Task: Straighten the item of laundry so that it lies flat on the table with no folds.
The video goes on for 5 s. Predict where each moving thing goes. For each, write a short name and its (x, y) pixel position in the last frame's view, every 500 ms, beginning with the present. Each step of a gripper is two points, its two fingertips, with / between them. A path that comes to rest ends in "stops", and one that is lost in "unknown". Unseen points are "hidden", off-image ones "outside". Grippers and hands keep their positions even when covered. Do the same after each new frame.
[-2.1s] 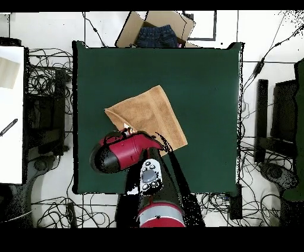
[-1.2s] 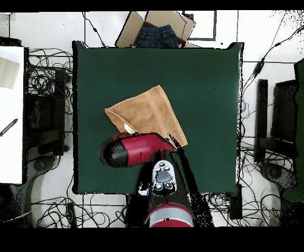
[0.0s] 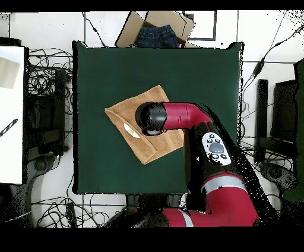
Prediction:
gripper: (148, 119)/(158, 119) (144, 114)/(153, 113) (142, 110)/(151, 109) (144, 108)/(153, 107) (147, 98)/(156, 96) (156, 92)/(165, 90) (160, 89)/(168, 86) (152, 93)/(161, 90) (145, 97)/(153, 93) (142, 99)/(150, 95) (141, 100)/(148, 95)

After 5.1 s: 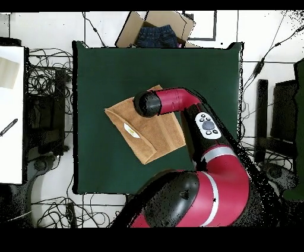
tan towel: (148, 125) (148, 125) (148, 124) (148, 124) (149, 124) (151, 123) (156, 119) (159, 115) (162, 110) (165, 107) (177, 99)
gripper: (141, 100)/(148, 95) (141, 100)/(148, 95) (145, 96)/(145, 96) (144, 96)/(144, 96) (145, 98)/(145, 98) (151, 98)/(151, 98) (160, 92)/(160, 92) (165, 87)/(165, 87) (168, 83)/(168, 83) (174, 82)/(174, 82) (186, 79)/(186, 79)

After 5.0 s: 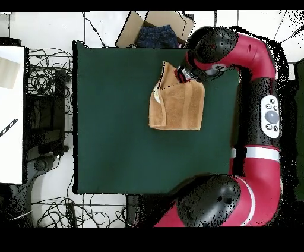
tan towel: (177, 99) (187, 92) stops
gripper: (187, 79)/(187, 79) (197, 78)/(197, 78) (192, 85)/(200, 79) (190, 86)/(198, 81) (186, 89)/(194, 83) (166, 87)/(174, 79) (155, 90)/(162, 83) (166, 95)/(174, 89) (169, 98)/(177, 92) (168, 95)/(176, 89) (165, 96)/(173, 90)

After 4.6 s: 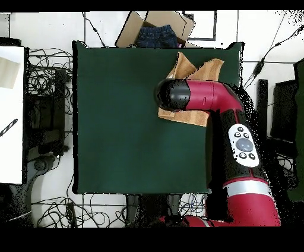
gripper: (168, 94)/(176, 89) (163, 97)/(172, 92) (159, 103)/(167, 98) (159, 106)/(166, 100) (142, 113)/(151, 110) (149, 117)/(158, 115) (174, 116)/(184, 115) (174, 116)/(183, 115) (165, 119)/(174, 117) (162, 118)/(170, 117) (162, 117)/(170, 116)

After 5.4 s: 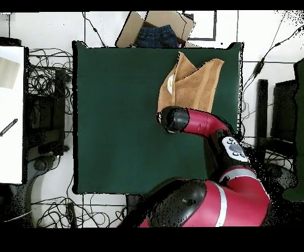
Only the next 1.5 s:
gripper: (162, 117)/(170, 116) (169, 115)/(169, 115) (168, 115)/(168, 115) (153, 116)/(153, 116)

